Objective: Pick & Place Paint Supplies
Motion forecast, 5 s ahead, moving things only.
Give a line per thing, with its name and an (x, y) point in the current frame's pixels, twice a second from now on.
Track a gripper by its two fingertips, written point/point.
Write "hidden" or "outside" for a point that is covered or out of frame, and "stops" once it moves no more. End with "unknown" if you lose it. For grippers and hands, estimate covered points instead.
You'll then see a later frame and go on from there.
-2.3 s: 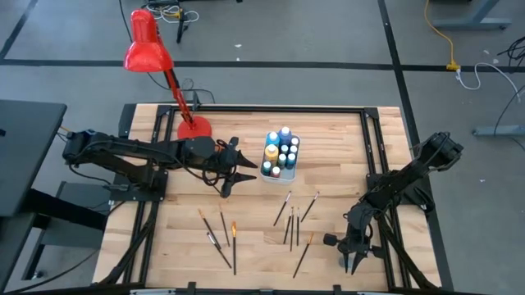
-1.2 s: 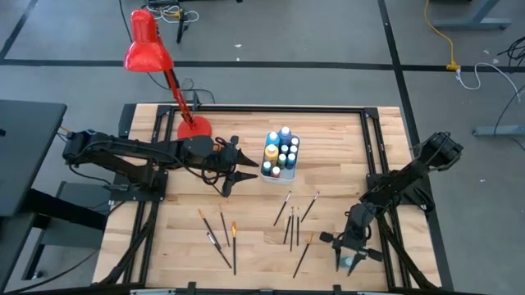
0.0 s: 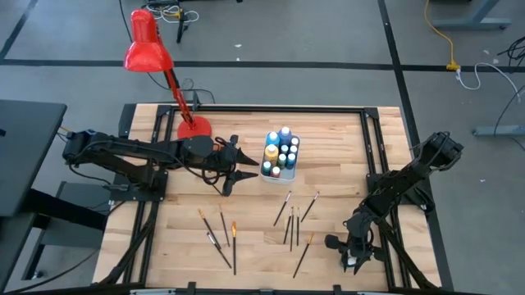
teal paint bottle with white cap: (348, 261) (339, 262) (307, 233) (283, 186) (281, 170) (285, 162) (285, 166) stops
robot's left gripper: (259, 165)/(258, 175) (259, 165)/(258, 175) (259, 165)/(257, 175) (253, 170)/(251, 180) (249, 172)/(248, 182) (247, 177)/(246, 187) (248, 177)/(246, 186) (249, 175)/(248, 185) (249, 175)/(248, 185) (249, 175)/(248, 185) (242, 189)/(241, 198)
robot's right gripper: (355, 274)/(345, 272) (342, 274)/(335, 271) (307, 244)/(303, 237) (278, 186)/(278, 179) (272, 165)/(274, 159) (277, 162)/(279, 156) (279, 165)/(281, 159) (275, 167)/(277, 161) (274, 168)/(276, 161) (272, 170)/(274, 162) (273, 193)/(272, 184)

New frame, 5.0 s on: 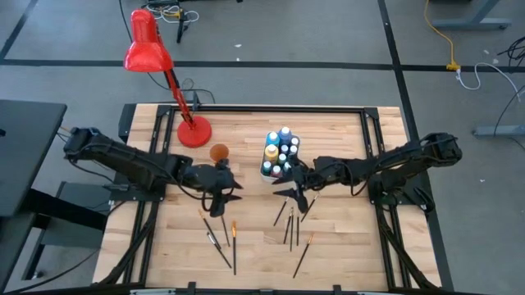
long paintbrush with orange bristles: (235, 248) (235, 248) (235, 248) (234, 248) (234, 248) (230, 244) (229, 242) (231, 241) (234, 240) (235, 238) (237, 236)
robot's left gripper: (242, 189)/(241, 198) (237, 206)/(238, 215) (234, 214)/(238, 220) (231, 218)/(237, 223) (231, 224)/(237, 228) (237, 222)/(237, 222) (241, 223)/(241, 224) (244, 216)/(246, 219) (245, 219)/(249, 225) (246, 219)/(248, 225) (248, 215)/(249, 215)
robot's right gripper: (273, 193)/(272, 184) (276, 207)/(274, 197) stops

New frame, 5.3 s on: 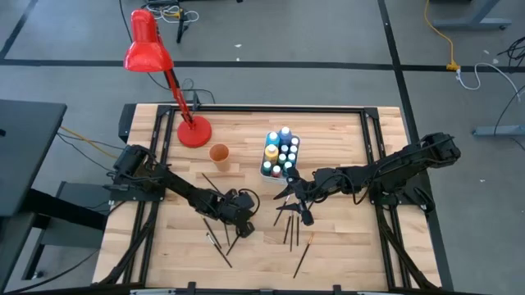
long paintbrush with orange bristles: (238, 235) (233, 203) (223, 151) (224, 131) (230, 136) (231, 142) (228, 147) (225, 152) stops
thin paintbrush with tan tip: (226, 225) (230, 222) (234, 221) (238, 220) (241, 219) stops
robot's left gripper: (249, 213)/(249, 213) (247, 189)/(247, 189) (224, 141)/(224, 141) (224, 121)/(224, 121) (230, 125)/(230, 125) (235, 133)/(235, 134) (239, 137)/(243, 141) (247, 152)/(252, 159) (240, 184)/(243, 189) (215, 201)/(220, 205) (194, 206)/(200, 208)

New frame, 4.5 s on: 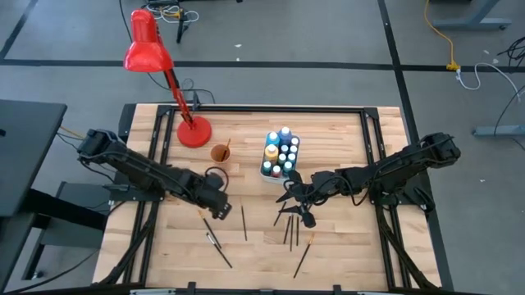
paintbrush with gold tip: (209, 229) (209, 229) (209, 229) (209, 229) (209, 229) (209, 229) (209, 229) hidden hidden (232, 150) (228, 136)
paintbrush with silver ferrule: (219, 250) (219, 250) (219, 250) (219, 250) (219, 250) (219, 250) (214, 253) (200, 262) (186, 270) stops
robot's left gripper: (215, 201)/(220, 205) (194, 206)/(200, 208) (193, 211)/(199, 212) (197, 212)/(203, 212) (197, 213)/(203, 212) (197, 215)/(203, 214) (201, 212)/(202, 212) (213, 197)/(213, 197) (233, 177)/(233, 177) (234, 148)/(234, 149) (230, 122)/(230, 122)

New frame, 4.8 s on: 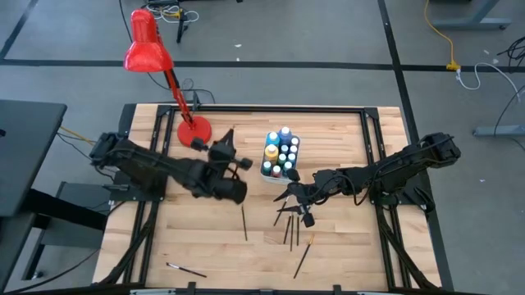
paintbrush with gold tip: (231, 137) (223, 135) (223, 143) (224, 148) (224, 151) hidden hidden hidden hidden hidden hidden
small paintbrush with silver ferrule: (310, 206) (310, 206) (310, 206) (310, 206) (310, 206) (310, 206) (310, 206) (310, 206) (309, 206) (306, 203) (285, 197)
robot's left gripper: (232, 130)/(232, 130) (223, 127)/(224, 127) (223, 137)/(224, 137) (225, 140)/(227, 141) (225, 141)/(230, 142) (237, 143)/(241, 147) (235, 138)/(240, 142) (235, 136)/(239, 140) (236, 137)/(240, 141) (238, 140)/(242, 145) (245, 151)/(248, 156)
robot's right gripper: (277, 211)/(274, 201) (277, 211)/(274, 201) (277, 211)/(274, 201) (277, 211)/(274, 201) (279, 211)/(276, 202) (302, 207)/(299, 198) (322, 201)/(320, 193) (320, 197)/(318, 189) (320, 196)/(318, 191) (321, 195)/(321, 195) (289, 181)/(289, 181)

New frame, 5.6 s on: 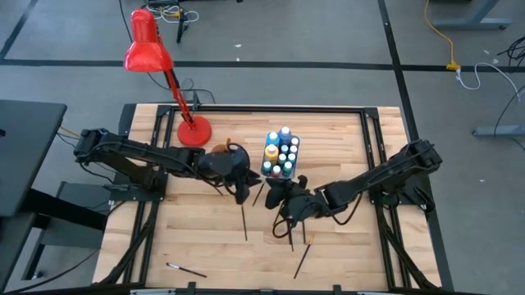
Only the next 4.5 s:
small paintbrush with silver ferrule: (261, 190) (259, 186) (258, 181) (247, 164) (235, 151) (226, 150) (224, 152) stops
thin black paintbrush: (290, 229) (290, 229) (290, 229) (290, 229) (291, 229) (294, 229) (296, 229) (299, 229) stops
robot's left gripper: (259, 177)/(261, 182) (258, 178)/(259, 183) (258, 181)/(258, 182) (255, 172)/(256, 173) (235, 145)/(236, 146) (223, 145)/(224, 146) (225, 149)/(227, 152) (225, 148)/(227, 151) (231, 155)/(232, 159) (235, 162)/(235, 166)
robot's right gripper: (267, 179)/(267, 179) (260, 176)/(260, 176) (261, 176)/(261, 176) (262, 176)/(262, 174) (256, 195)/(256, 191) (251, 204)/(251, 200) (249, 193)/(249, 188) (253, 204)/(253, 200) (258, 206)/(258, 201) (286, 217)/(285, 213)

